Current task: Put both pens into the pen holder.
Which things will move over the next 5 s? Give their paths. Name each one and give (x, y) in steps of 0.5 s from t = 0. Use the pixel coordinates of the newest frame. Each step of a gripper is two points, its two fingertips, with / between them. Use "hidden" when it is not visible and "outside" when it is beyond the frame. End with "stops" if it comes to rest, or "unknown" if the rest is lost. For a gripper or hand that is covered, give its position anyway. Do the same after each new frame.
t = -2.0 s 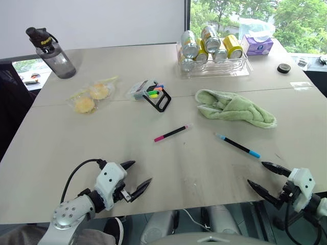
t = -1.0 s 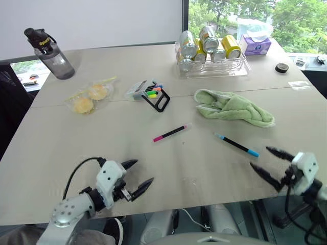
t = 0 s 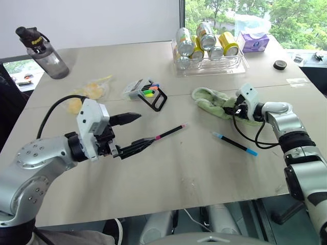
green towel: (231, 107) (273, 110) (297, 113) stops
blue and black pen: (236, 144) (236, 144) (236, 144) (236, 144) (232, 141) (216, 128) (200, 115) (191, 108) (185, 105) (174, 96) (166, 91)
left gripper: (142, 115)/(156, 138) (161, 108)/(173, 132) (173, 104)/(184, 130) (160, 117)/(169, 141) (159, 124)/(167, 148) (172, 115)/(179, 130) (186, 106)/(190, 111) (194, 101)/(197, 100) (190, 95)/(192, 97) (182, 84)/(183, 91) (178, 80)/(178, 88)
right gripper: (226, 104)/(223, 109) (273, 109)/(269, 113) (310, 106)/(306, 110) (253, 126)/(243, 140) (245, 144)/(241, 151) (229, 135)/(226, 141) (213, 126)/(210, 131) (207, 121)/(201, 130) (225, 119)/(217, 131) (250, 110)/(242, 122) (250, 106)/(242, 119)

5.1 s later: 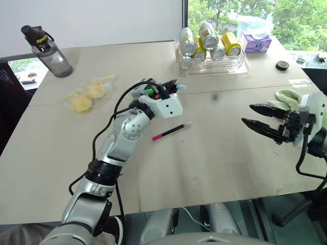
blue and black pen: (165, 90) (158, 83) (157, 84) (151, 84) (149, 89) hidden (143, 90) stops
pink and black pen: (172, 132) (172, 132) (172, 132) (172, 132) (172, 132) (172, 132) (172, 131) (174, 131) (176, 130) (189, 118) (188, 103)
left gripper: (177, 79)/(178, 88) (170, 72)/(171, 81) (170, 75)/(171, 82) (161, 73)/(165, 81) (150, 64)/(166, 88) (143, 78)/(157, 102) (138, 104)/(151, 126) (134, 112)/(148, 132) (131, 119)/(145, 138) (147, 113)/(161, 123) (174, 97)/(183, 98)
right gripper: (249, 105)/(241, 118) (247, 97)/(238, 109) (248, 94)/(239, 106) (247, 95)/(238, 107) (247, 95)/(238, 107) (230, 101)/(222, 116) (201, 113)/(197, 129) (195, 119)/(192, 130) (188, 125)/(187, 131) (198, 120)/(197, 124) (200, 109)/(198, 113)

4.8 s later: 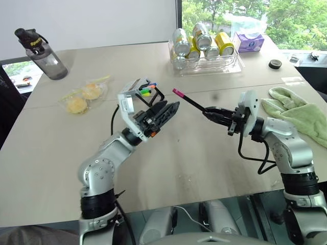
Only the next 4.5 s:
pink and black pen: (193, 103) (179, 102) (176, 103) (164, 100) (153, 88) (149, 86) (144, 90) hidden hidden (140, 91)
left gripper: (168, 101)/(180, 102) (184, 93)/(188, 92) (182, 94)/(185, 94) (174, 90)/(177, 93) (165, 77)/(168, 81) (161, 74)/(166, 81) (154, 74)/(163, 85) (152, 69)/(166, 86) (149, 72)/(166, 93) (147, 131)/(163, 146)
right gripper: (204, 108)/(202, 113) (193, 110)/(191, 114) (205, 110)/(199, 121) (227, 108)/(219, 120) (231, 100)/(223, 112) (231, 97)/(222, 109) (231, 96)/(223, 108) (231, 97)/(222, 109) (232, 107)/(224, 118) (238, 132)/(230, 143)

